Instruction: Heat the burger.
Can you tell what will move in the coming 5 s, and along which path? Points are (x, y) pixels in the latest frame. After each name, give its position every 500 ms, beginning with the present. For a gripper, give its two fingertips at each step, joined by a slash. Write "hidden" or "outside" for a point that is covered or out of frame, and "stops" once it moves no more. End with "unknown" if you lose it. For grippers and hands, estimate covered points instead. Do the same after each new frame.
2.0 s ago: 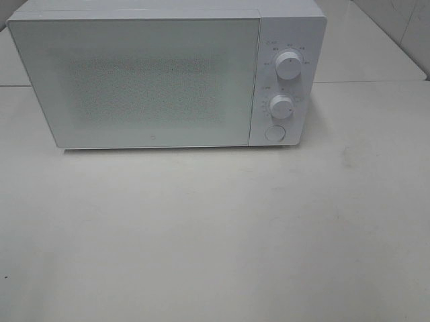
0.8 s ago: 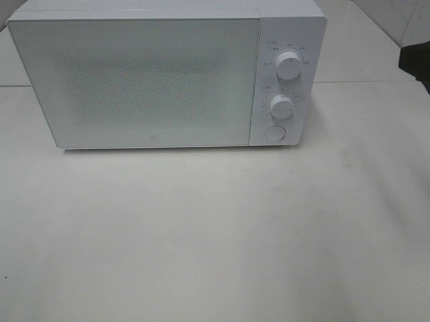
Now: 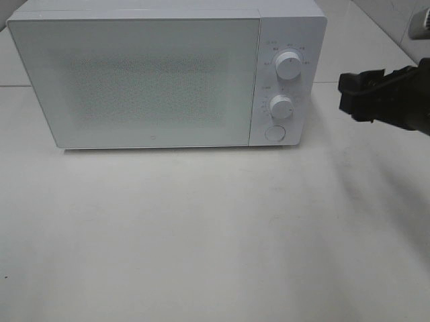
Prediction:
right gripper: (359, 75)/(429, 91) (309, 99)/(413, 111) (291, 123)/(388, 132) (284, 133)/(377, 147) (288, 138)/(362, 153) (295, 146)/(338, 157) (301, 153)/(313, 160) (296, 147)/(296, 152) (286, 138)/(286, 142) (281, 133)/(281, 138) (276, 132)/(276, 136)

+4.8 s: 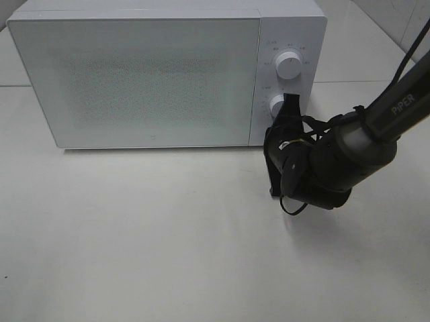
white microwave door: (142, 82) (142, 82) (141, 96) (104, 135) (91, 148) (85, 153) stops
right gripper: (276, 132)/(276, 137) (275, 131)/(275, 135) (273, 130)/(273, 135) (272, 130)/(272, 135) (275, 131)/(275, 136) (277, 136)/(278, 140) (270, 153)/(274, 157) (263, 170)/(269, 173) (262, 184)/(276, 192) (286, 194)/(330, 211) (307, 190)/(363, 194)

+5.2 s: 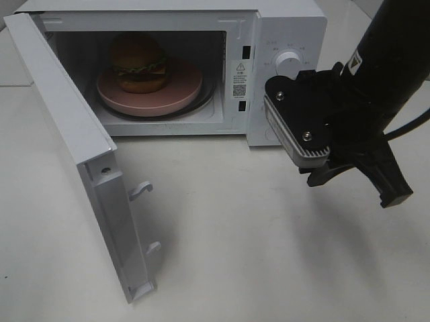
pink plate: (150, 87) (150, 87) (150, 87) (150, 87) (150, 87) (150, 87) (150, 87) (150, 87) (150, 87) (159, 86) (161, 87)
burger: (139, 63) (139, 63) (139, 63) (139, 63) (139, 63) (139, 63) (139, 63) (139, 63) (139, 63) (157, 60) (159, 61)
right gripper: (310, 184)/(366, 178) (302, 174)/(334, 162) (270, 155)/(292, 140) (233, 139)/(247, 121) (205, 135)/(213, 110) (187, 134)/(193, 104) (173, 131)/(177, 97) (176, 127)/(179, 96) (179, 124)/(181, 94) (176, 111)/(177, 103) (178, 111)/(178, 105)

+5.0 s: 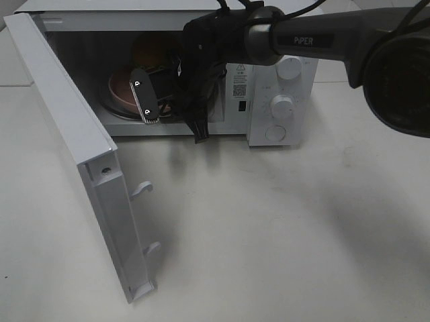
pink plate: (161, 87) (158, 100) (162, 107) (175, 116) (191, 125) (216, 133) (260, 148) (320, 166) (384, 156) (423, 141) (429, 140)
burger: (159, 61) (154, 72) (156, 77) (170, 83) (186, 90) (209, 93) (245, 100) (296, 110) (362, 97) (419, 89) hidden
right gripper: (178, 111)/(178, 105) (181, 121)/(181, 115) (188, 127)/(188, 121) (205, 138)/(205, 131) (224, 150)/(223, 143) (253, 167)/(252, 160) (302, 197)/(298, 188) (367, 230)/(361, 216) (419, 227)/(416, 213) outside outside

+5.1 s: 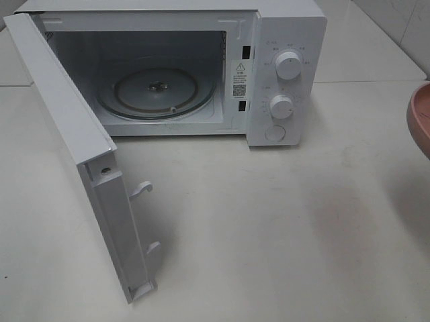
pink plate: (429, 141) (429, 158) hidden hidden hidden hidden (429, 225) stops
right gripper: outside (429, 205)/(429, 196) (429, 223)/(429, 215) (429, 232)/(429, 224) (429, 234)/(429, 224) (422, 250)/(429, 217) (403, 230)/(429, 211) (400, 223)/(429, 217) outside outside outside

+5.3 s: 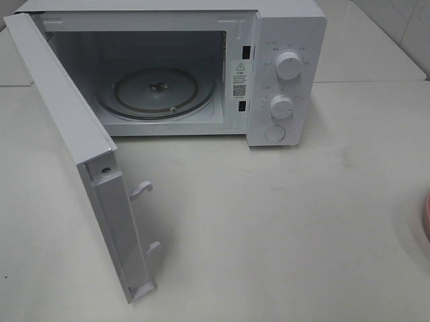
white microwave door: (85, 153) (85, 153) (85, 153) (85, 153) (85, 153) (85, 153) (85, 153) (85, 153) (85, 153) (85, 153) (118, 130)
left gripper: outside outside outside outside outside outside outside outside outside (1, 119)/(7, 151) (73, 116)/(83, 150)

